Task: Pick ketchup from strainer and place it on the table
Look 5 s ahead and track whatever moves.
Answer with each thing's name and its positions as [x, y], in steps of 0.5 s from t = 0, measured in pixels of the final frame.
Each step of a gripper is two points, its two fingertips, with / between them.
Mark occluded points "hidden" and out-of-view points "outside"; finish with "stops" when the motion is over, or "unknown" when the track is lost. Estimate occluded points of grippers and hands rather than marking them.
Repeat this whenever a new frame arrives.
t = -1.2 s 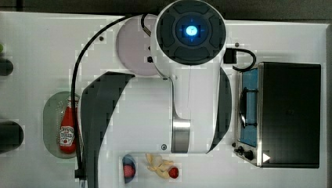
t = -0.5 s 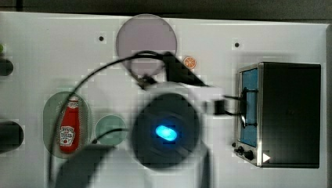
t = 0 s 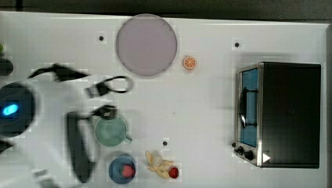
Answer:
red ketchup bottle: hidden hidden hidden [70, 127] [69, 126] [69, 125] [59, 117] [37, 103] hidden hidden hidden
gripper: [106, 109]/[76, 99] [51, 123]/[20, 122] [64, 130]/[37, 131] [75, 131]/[51, 130] [77, 136]/[57, 136] [74, 135]/[59, 134] [55, 135]/[38, 131] [38, 116]/[17, 109] [98, 87]/[80, 77] [172, 77]/[156, 66] [188, 90]/[173, 80]

